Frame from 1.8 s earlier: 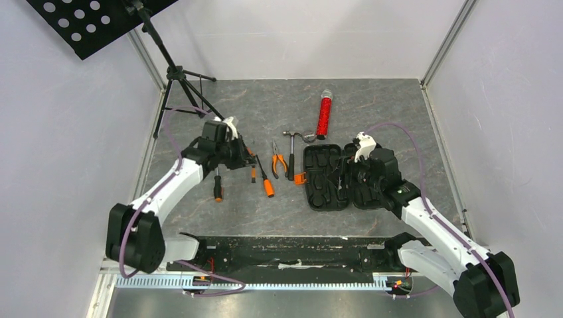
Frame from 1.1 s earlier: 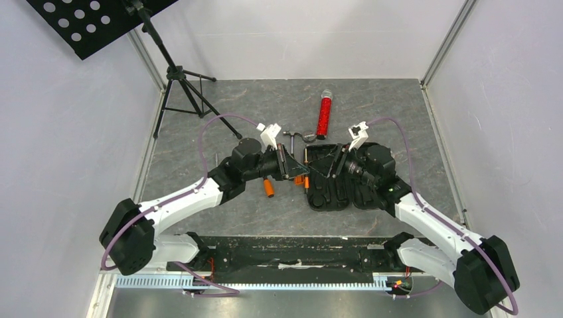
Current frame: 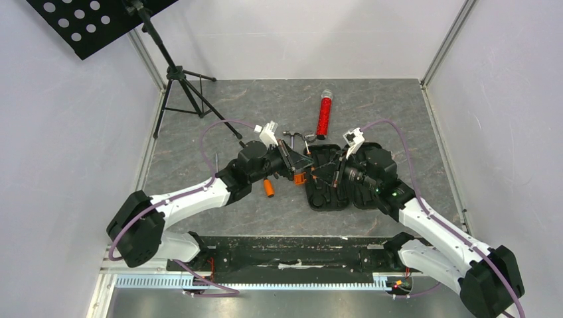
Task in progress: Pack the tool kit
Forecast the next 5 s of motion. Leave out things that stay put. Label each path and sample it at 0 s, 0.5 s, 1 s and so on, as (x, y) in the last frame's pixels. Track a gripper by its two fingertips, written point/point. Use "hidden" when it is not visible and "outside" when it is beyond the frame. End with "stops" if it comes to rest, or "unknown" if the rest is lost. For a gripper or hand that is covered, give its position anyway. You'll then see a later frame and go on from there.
small orange and black screwdriver: (312, 166) (323, 167) hidden hidden (383, 181) stops
robot's left gripper: (312, 161)/(313, 161) (307, 163)/(316, 159) (276, 157)/(291, 156) (228, 137)/(245, 136) (216, 140)/(234, 139) stops
robot's right gripper: (312, 171)/(313, 170) (324, 170)/(324, 170) (373, 176)/(373, 176) (386, 186)/(386, 186) (385, 190)/(386, 190) (383, 179)/(391, 178) (386, 179)/(388, 179) (385, 183)/(385, 183) (385, 185)/(385, 185) (386, 167)/(387, 167) (388, 187)/(388, 187)

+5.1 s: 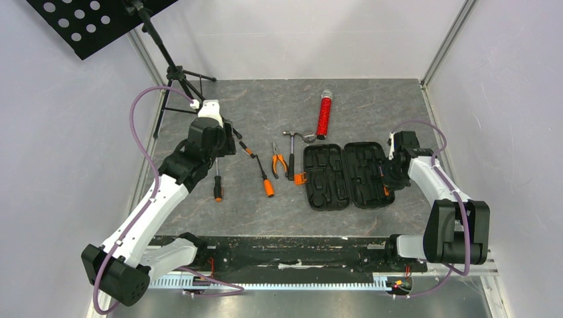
small orange and black screwdriver: (245, 147) (245, 147) (245, 147) (245, 147) (245, 147) (245, 147) (245, 147) (240, 153) (238, 163) (261, 155) (283, 155)
robot's left gripper: (214, 140)/(232, 139) (214, 140)/(232, 140) (213, 140)/(232, 139) (211, 140)/(230, 139) (220, 144)/(237, 143) (235, 152)/(248, 149) (243, 149)/(250, 146) (242, 154)/(246, 152) (240, 173)/(240, 173) (270, 161)/(270, 161) (305, 165)/(305, 165)
robot's right gripper: (388, 189)/(388, 189) (388, 189)/(388, 189) (386, 192)/(386, 192) (385, 185)/(386, 185) (356, 155)/(376, 155) (347, 178)/(366, 174) (345, 179)/(364, 175) (345, 179)/(364, 175) (342, 180)/(359, 176) (330, 175)/(342, 171) (320, 162)/(326, 158)

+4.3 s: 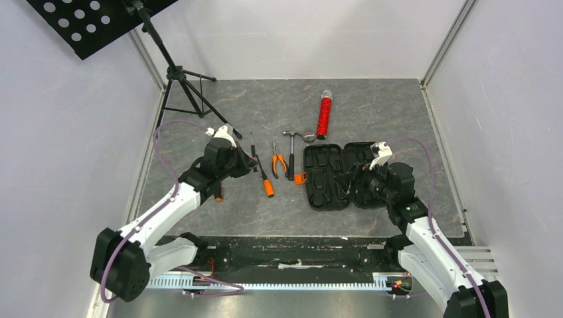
small orange and black screwdriver: (253, 155) (275, 155) (298, 156) (317, 156) (326, 153) (341, 161) (358, 173) (375, 185) stops
robot's left gripper: (256, 163)/(256, 163) (298, 163)/(298, 163) (315, 170)/(315, 170) (316, 169)/(316, 169) (306, 168)/(315, 168) (229, 140)/(254, 136) (200, 147)/(226, 144) stops
robot's right gripper: (334, 177)/(349, 173) (322, 167)/(330, 163) (315, 150)/(319, 146) (314, 152)/(316, 150) (321, 144)/(321, 144) (363, 161)/(363, 161) (378, 177)/(378, 177) (375, 182)/(378, 182) (374, 181)/(378, 180) (378, 178)/(379, 178) (377, 183)/(377, 183)

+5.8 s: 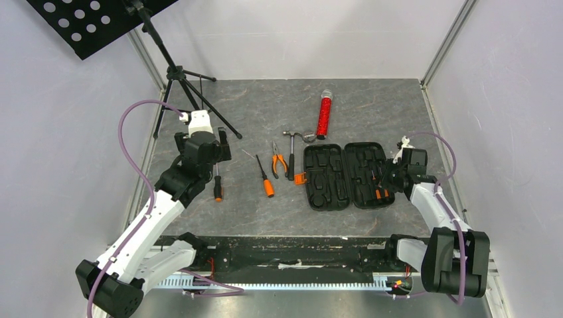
robot's left gripper: (195, 147)/(222, 143) (195, 147)/(221, 143) (194, 147)/(221, 142) (194, 146)/(220, 142) (193, 146)/(220, 142) (192, 146)/(219, 142) (190, 146)/(217, 142) (200, 149)/(226, 146) (212, 167)/(236, 163) (214, 175)/(238, 171) (210, 182)/(234, 178)
robot's right gripper: (377, 185)/(377, 185) (382, 174)/(382, 174) (383, 191)/(383, 191) (379, 192)/(379, 192) (378, 193)/(378, 193) (378, 194)/(378, 194) (370, 154)/(376, 154) (343, 177)/(363, 174) (344, 176)/(365, 172) stops

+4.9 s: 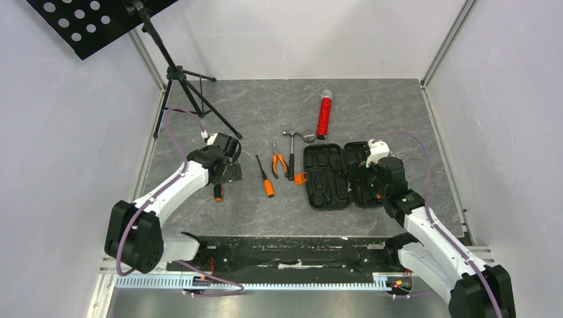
large orange-handled screwdriver: (266, 179) (266, 179) (266, 179) (265, 179) (264, 178) (266, 172) (286, 163) (306, 157) (308, 159) (310, 160) (322, 163)
robot's left gripper: (210, 182)/(234, 178) (215, 185)/(238, 179) (235, 183)/(255, 177) (254, 188)/(272, 185) (266, 188)/(268, 187) (263, 183)/(266, 183) (290, 174)/(293, 174) (304, 173)/(306, 173) (305, 173)/(307, 173) (308, 174)/(310, 174) (301, 175)/(311, 176)
robot's right gripper: (344, 176)/(366, 171) (345, 175)/(366, 170) (345, 175)/(366, 170) (345, 177)/(366, 172) (345, 177)/(366, 172) (338, 176)/(356, 171) (320, 169)/(330, 165) (301, 176)/(307, 171) (303, 168)/(309, 164) (305, 165)/(309, 162) (312, 160)/(315, 159)

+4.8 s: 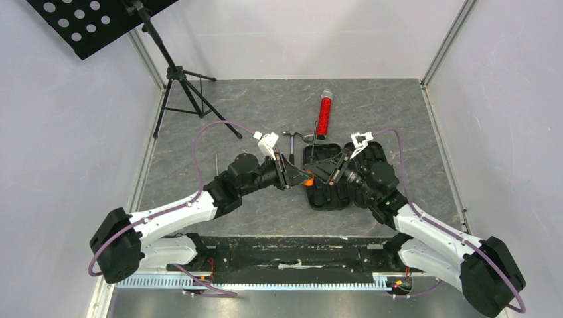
small orange and black screwdriver: hidden hidden hidden hidden (384, 184) (384, 184) (384, 184) (384, 184) (384, 184) (383, 185) (376, 195)
small orange and black screwdriver: hidden (376, 184) (376, 184) (376, 184) (376, 184) (376, 184) (376, 184) (376, 184) (376, 184) (375, 186) (368, 196)
large orange-handled screwdriver: (311, 161) (345, 167) (361, 178) (359, 184) (358, 186) (358, 186) (358, 186) (358, 186) (358, 186) (356, 187) (349, 195)
robot's left gripper: (308, 175)/(311, 175) (264, 152)/(285, 153) (205, 146)/(230, 144) (199, 148)/(225, 146) (200, 148)/(225, 146) (200, 148)/(225, 147) (201, 149)/(226, 147) (206, 149)/(230, 148) (272, 153)/(292, 155) (305, 189)/(320, 192) (285, 204)/(297, 206)
robot's right gripper: (307, 164)/(308, 163) (339, 166)/(343, 165) (361, 180)/(366, 179) (356, 187)/(365, 186) (359, 182)/(364, 181) (357, 180)/(360, 179) (358, 183)/(360, 183) (357, 169)/(359, 169) (361, 184)/(362, 184) (356, 188)/(357, 188) (344, 198)/(346, 197)

